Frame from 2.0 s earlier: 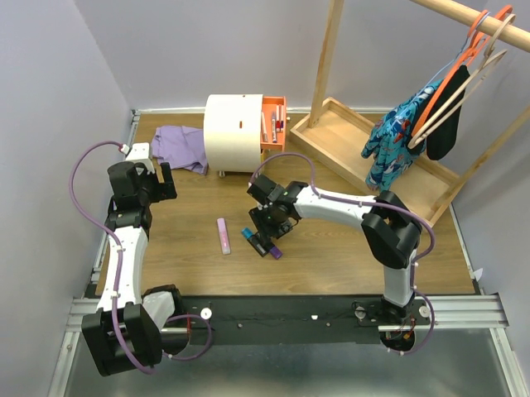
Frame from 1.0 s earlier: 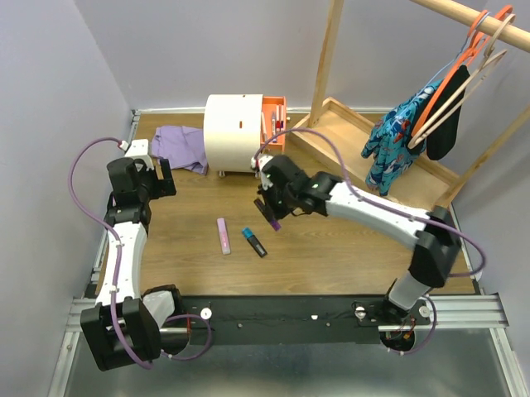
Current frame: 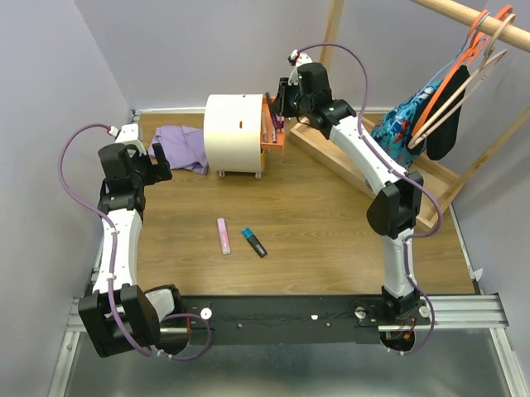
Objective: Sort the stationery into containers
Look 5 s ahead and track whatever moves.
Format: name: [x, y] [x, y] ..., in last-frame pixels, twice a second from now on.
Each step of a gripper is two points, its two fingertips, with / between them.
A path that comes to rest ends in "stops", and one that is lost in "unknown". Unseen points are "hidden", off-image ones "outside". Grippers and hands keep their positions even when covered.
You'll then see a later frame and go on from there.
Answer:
black highlighter with blue cap: [254, 242] [254, 242] [254, 242] [254, 242] [254, 242] [258, 224] [252, 148] [267, 107] [267, 113] [270, 126] [270, 128]
robot's left gripper: [139, 167]/[167, 163] [139, 170]/[167, 165] [137, 184]/[167, 187] [138, 191]/[168, 190] [140, 194]/[171, 193] [141, 194]/[172, 194] [144, 195]/[174, 195] [143, 193]/[173, 193] [142, 194]/[172, 193] [142, 194]/[172, 192] [129, 193]/[160, 190]
robot's right gripper: [273, 106]/[278, 105] [281, 133]/[291, 130] [259, 225]/[270, 216] [241, 236]/[253, 224] [245, 240]/[256, 230] [252, 231]/[256, 228] [244, 128]/[249, 125] [267, 94]/[272, 93] [262, 100]/[268, 99] [256, 99]/[270, 97] [215, 210]/[226, 201]

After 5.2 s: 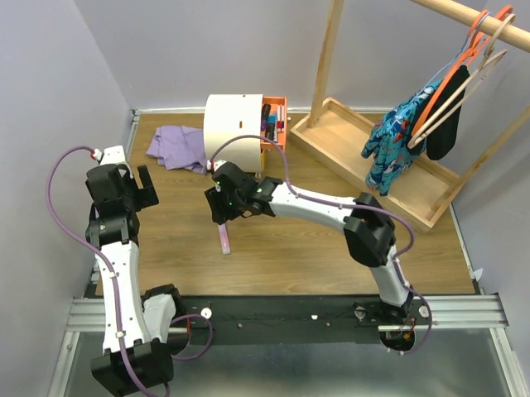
pink highlighter: [224, 236] [224, 236] [228, 229] [244, 173] [269, 99] [272, 98] [274, 110] [277, 121] [276, 121] hidden hidden
robot's left gripper: [115, 198]/[147, 190] [110, 200]/[142, 190] [112, 204]/[143, 193] [123, 200]/[154, 194] [133, 198]/[163, 193] [135, 197]/[165, 193] [135, 188]/[165, 184] [156, 157]/[174, 157] [188, 147]/[188, 147] [202, 143]/[202, 143] [165, 145]/[192, 149]
robot's right gripper: [215, 218]/[227, 211] [216, 230]/[228, 224] [224, 231]/[226, 230] [235, 154]/[238, 153] [267, 90]/[271, 89] [272, 89]/[275, 89] [268, 93]/[281, 93] [309, 93]/[309, 93] [296, 109]/[296, 109] [264, 111]/[264, 111] [278, 123]/[292, 123]

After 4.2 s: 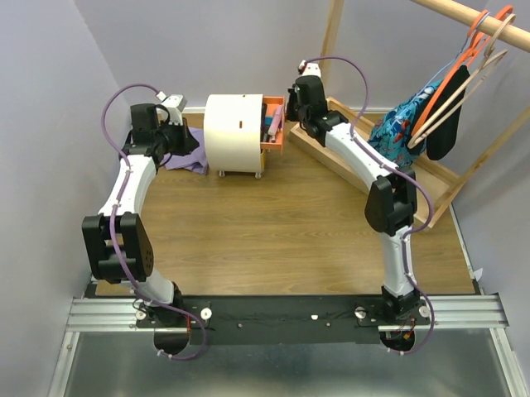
orange drawer: [272, 123] [266, 123] [260, 123] [255, 123] [253, 123] [253, 123] [253, 124] [252, 125] [251, 126] [246, 131] [242, 136]
robot's left gripper: [197, 143]/[197, 143] [199, 145]/[199, 145] [159, 150]/[188, 154] [198, 173]/[198, 173] [206, 175]/[206, 175] [204, 167]/[204, 167] [201, 159]/[201, 159] [190, 149]/[190, 149] [193, 113]/[196, 113] [214, 114]/[215, 114] [173, 104]/[177, 103]
robot's right gripper: [288, 108]/[288, 108] [261, 112]/[261, 112] [291, 143]/[309, 141] [281, 139]/[294, 136] [281, 95]/[293, 95] [260, 104]/[269, 103] [260, 122]/[265, 120] [260, 136]/[264, 134] [262, 159]/[267, 156] [233, 176]/[237, 172] [237, 182]/[241, 177]

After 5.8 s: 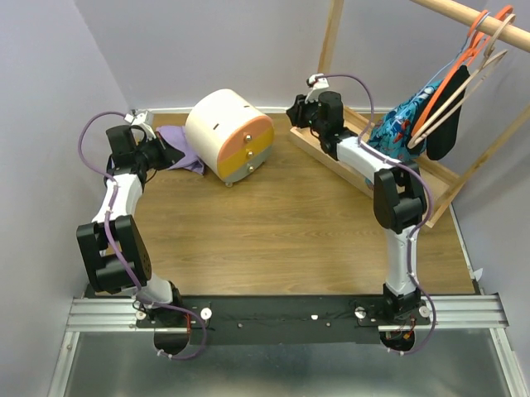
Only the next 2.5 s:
orange drawer: [242, 136] [238, 139] [234, 142] stops
robot's left gripper: [183, 153]/[183, 153] [185, 139]/[185, 139] [193, 131]/[193, 131] [157, 145]/[182, 140] [162, 189]/[188, 185] unknown
robot's right gripper: [287, 112]/[293, 110] [271, 127]/[276, 124] [271, 141]/[275, 139] [281, 156]/[298, 148] [309, 190]/[332, 183] unknown

